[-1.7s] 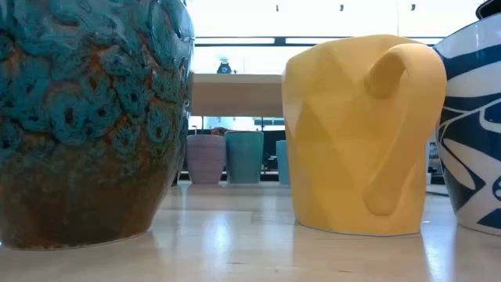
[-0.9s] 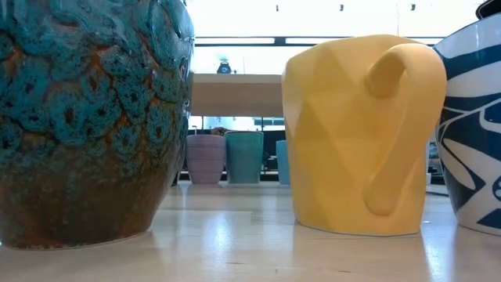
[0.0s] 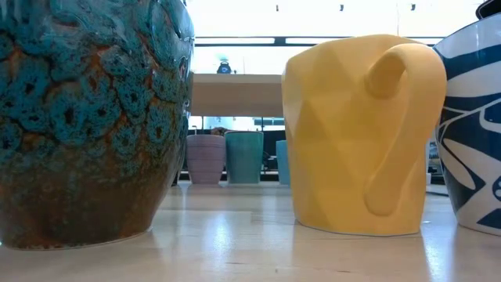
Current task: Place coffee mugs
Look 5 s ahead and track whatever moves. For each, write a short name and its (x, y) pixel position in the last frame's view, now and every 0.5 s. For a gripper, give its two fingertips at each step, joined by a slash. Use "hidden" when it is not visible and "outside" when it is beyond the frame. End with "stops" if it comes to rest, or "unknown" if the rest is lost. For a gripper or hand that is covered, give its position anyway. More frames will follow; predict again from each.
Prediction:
left gripper: outside outside outside outside outside outside outside (145, 120)/(130, 120) (157, 146)/(143, 146) (157, 149)/(149, 149) (159, 136)/(152, 136)
right gripper: (479, 23)/(499, 23) (455, 33)/(493, 30) (431, 43)/(485, 36) (426, 36)/(494, 26) (424, 43)/(493, 31) (422, 43)/(493, 30) (421, 42)/(493, 29) stops

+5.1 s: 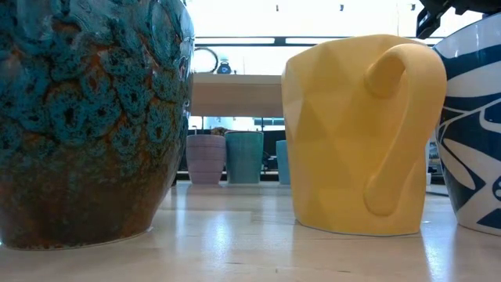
light green mug: hidden (204, 53) (244, 43) (296, 37) (286, 56) (282, 55) (286, 52) (291, 51) (297, 51) (303, 53) (310, 58)
left gripper: (160, 133)/(153, 133) (190, 71)/(185, 69) (244, 34)/(239, 32) (297, 28)/(292, 27) (289, 51)/(284, 48) (283, 51)/(279, 48) (286, 48)/(282, 45) (291, 46)/(288, 43) (303, 39)/(299, 37) (318, 32)/(314, 32) (330, 38)/(325, 38)
right gripper: (419, 38)/(493, 26) (419, 38)/(493, 25) (420, 33)/(497, 20) (420, 27)/(499, 15) stops

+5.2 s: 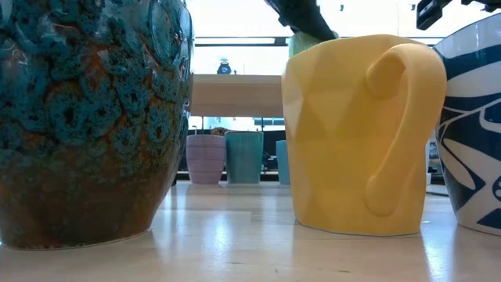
light green mug: (313, 60) (329, 60) (330, 60) (330, 60) (330, 60) (330, 60) (330, 60) (330, 60) (330, 60) (333, 60) (342, 59)
left gripper: (335, 41)/(330, 41) (352, 38)/(344, 39) (347, 27)/(348, 21) (322, 39)/(325, 32) (295, 56)/(298, 48) (277, 69)/(281, 62) (287, 73)/(288, 66) (295, 66)/(295, 58) (305, 63)/(304, 56) (313, 63)/(312, 56) (326, 62)/(324, 56)
right gripper: (419, 29)/(499, 16) (419, 27)/(499, 14) (419, 31)/(499, 18) (420, 34)/(498, 21) (420, 37)/(496, 24) stops

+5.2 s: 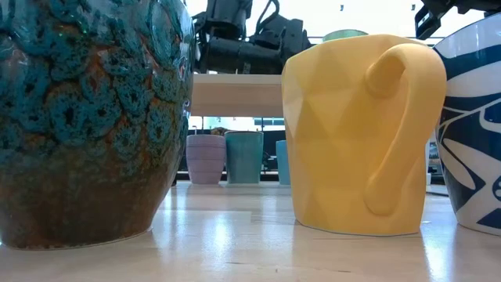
light green mug: (344, 59) (350, 59) (356, 59) (357, 59) (357, 59) (357, 59) (361, 58) hidden hidden hidden hidden
left gripper: (330, 61)/(328, 56) (336, 63)/(334, 57) (342, 65)/(339, 59) (342, 69)/(340, 63) (341, 73)/(339, 67) (340, 77)/(337, 71) (342, 74)/(340, 68) (342, 75)/(339, 69) (335, 82)/(333, 76) (329, 89)/(326, 83) (327, 91)/(325, 85)
right gripper: (419, 38)/(494, 25) (419, 38)/(494, 24) (419, 37)/(494, 24) (413, 37)/(467, 28) (405, 37)/(434, 33) (402, 42)/(410, 43) (403, 57)/(409, 57) (395, 59)/(402, 59) (392, 61)/(398, 61) (393, 65)/(399, 65) (395, 68)/(401, 68)

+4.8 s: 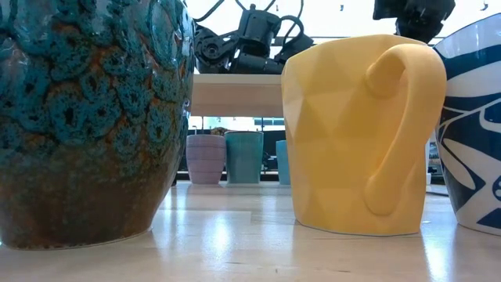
left gripper: (326, 92)/(324, 86) (328, 89)/(326, 82) (329, 87)/(326, 81) (330, 85)/(327, 79) (311, 88)/(308, 82) (279, 94)/(275, 89) (247, 100)/(243, 96) (248, 117)/(244, 114) (249, 134)/(245, 131) (248, 141)/(245, 138) (247, 141)/(244, 138)
right gripper: (395, 68)/(402, 68) (395, 68)/(401, 68) (397, 69)/(403, 69) (403, 69)/(409, 69) (408, 57)/(414, 57) (411, 38)/(415, 38) (413, 20)/(417, 19) (412, 17)/(416, 17) stops

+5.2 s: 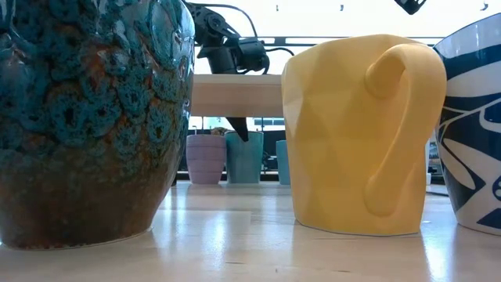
teal mug: (244, 157) (253, 129) (262, 101) (271, 75) (280, 58) (289, 50) (297, 55) (305, 59) (309, 59) stops
left gripper: (247, 141)/(244, 138) (255, 112)/(252, 109) (263, 82)/(259, 81) (272, 55)/(267, 55) (281, 38)/(276, 38) (291, 31)/(286, 30) (299, 37)/(294, 36) (307, 41)/(303, 40) (311, 42)/(306, 41) stops

